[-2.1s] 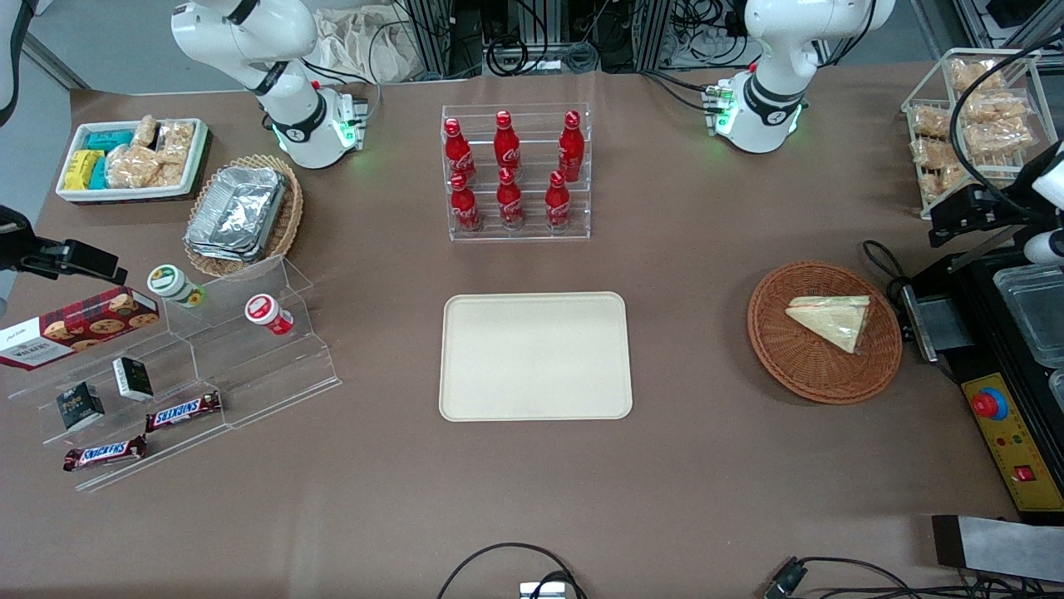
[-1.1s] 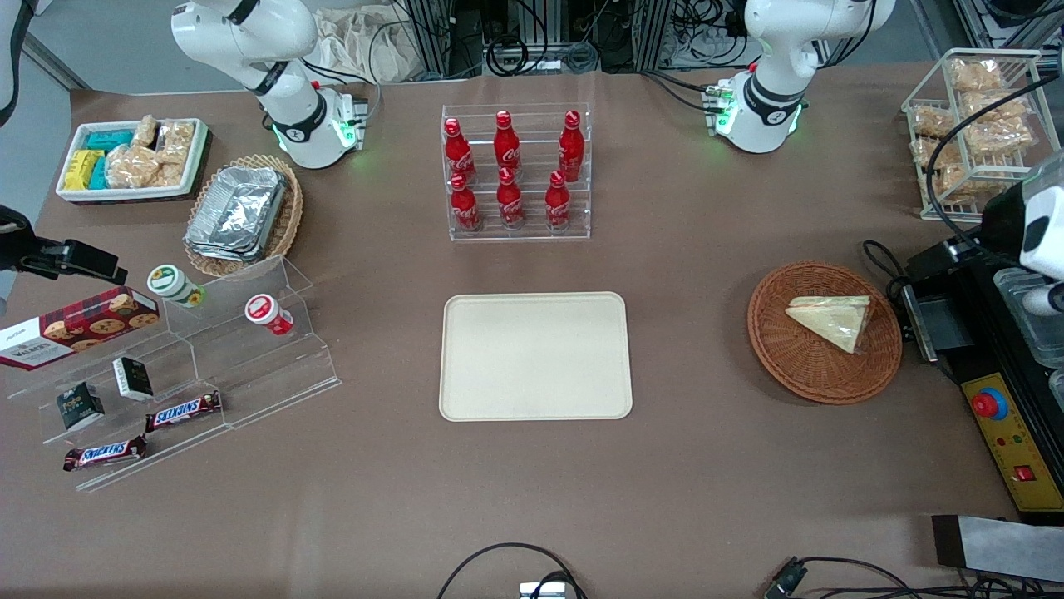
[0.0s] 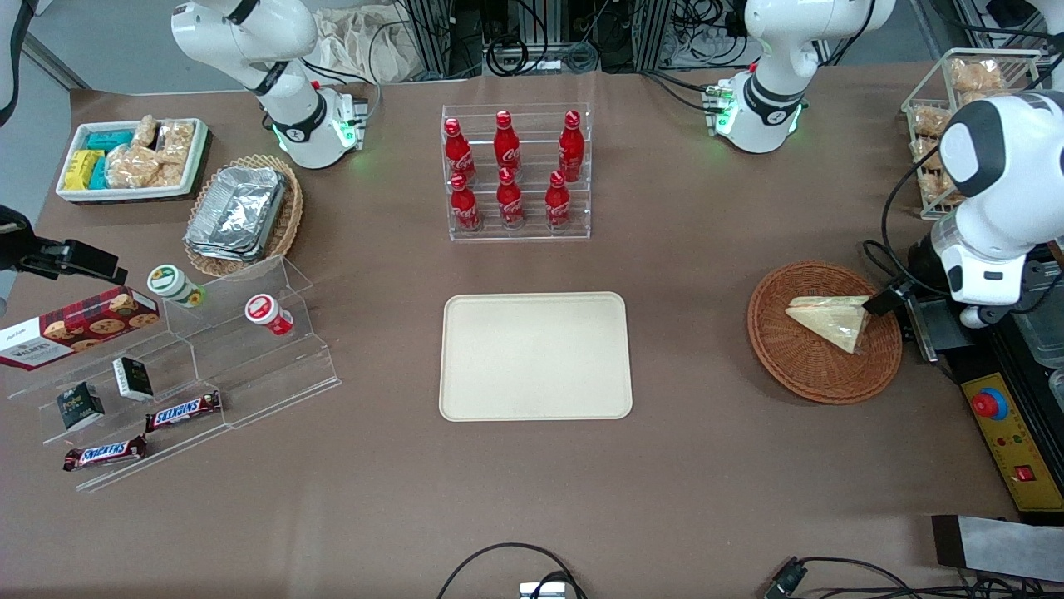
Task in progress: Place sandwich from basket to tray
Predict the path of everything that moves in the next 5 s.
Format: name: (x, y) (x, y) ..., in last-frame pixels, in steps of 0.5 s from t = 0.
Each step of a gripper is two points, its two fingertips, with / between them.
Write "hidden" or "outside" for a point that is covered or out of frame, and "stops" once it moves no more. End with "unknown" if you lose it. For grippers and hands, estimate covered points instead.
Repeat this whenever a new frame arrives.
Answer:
wrapped triangular sandwich: (835, 318) (835, 318) (835, 318) (835, 318) (834, 318) (831, 319) (830, 310) (814, 294) (766, 282) (713, 289) (662, 302)
gripper: (868, 308)/(902, 276) (859, 312)/(885, 280) (852, 318)/(874, 287) (845, 329)/(865, 298) (842, 330)/(861, 300) (843, 324)/(851, 313) (851, 312)/(859, 302) (838, 289)/(846, 285) (770, 279)/(779, 277) (703, 267)/(712, 266) (648, 280)/(657, 281)

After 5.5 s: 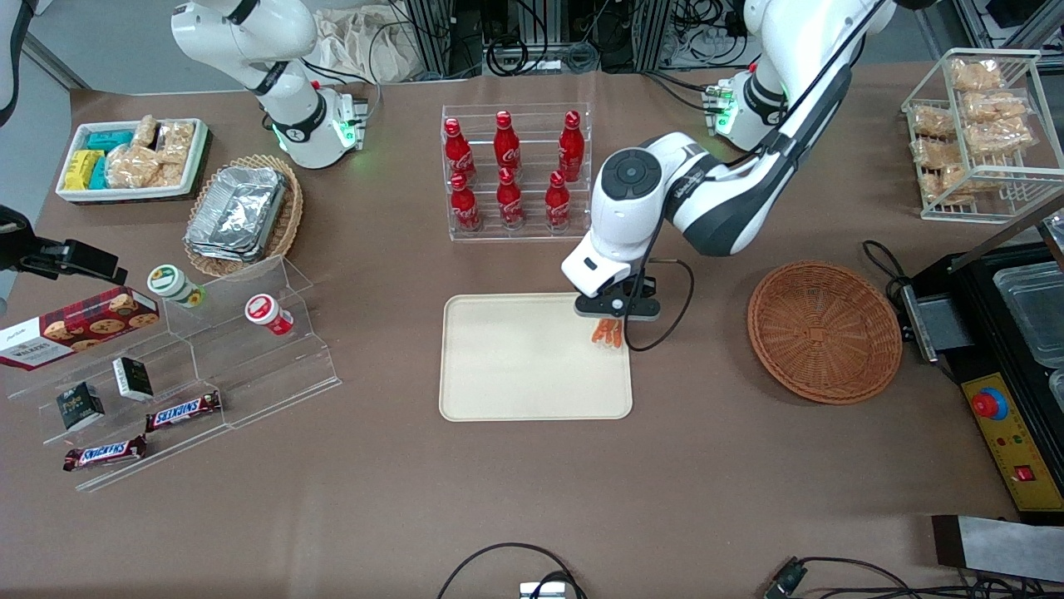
gripper: (607, 309)/(615, 309) (596, 322)/(604, 322) (596, 331)/(603, 331) (596, 331)/(603, 331) (587, 330)/(606, 331) (580, 333)/(614, 335) (606, 354)/(642, 352) (670, 381)/(710, 372) (729, 398)/(772, 384) (772, 391)/(818, 379) (841, 367)/(891, 360)

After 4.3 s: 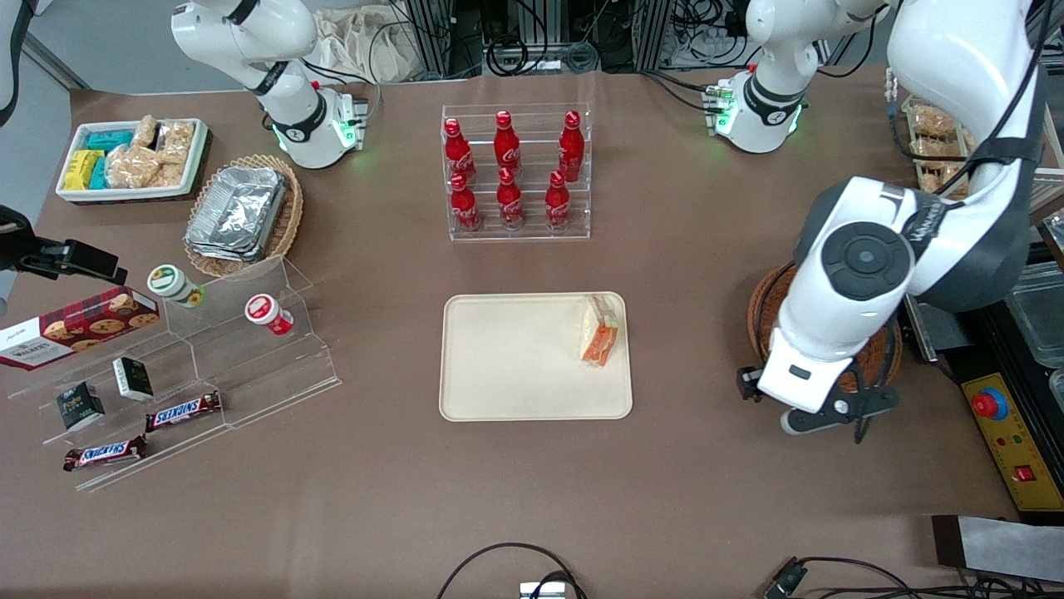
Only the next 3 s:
gripper: (757, 397)/(801, 384) (822, 375)/(871, 366) (876, 350)/(928, 345) (941, 286)/(1000, 285) (937, 241)/(1007, 239) (948, 228)/(1030, 224) (933, 226)/(1011, 225)

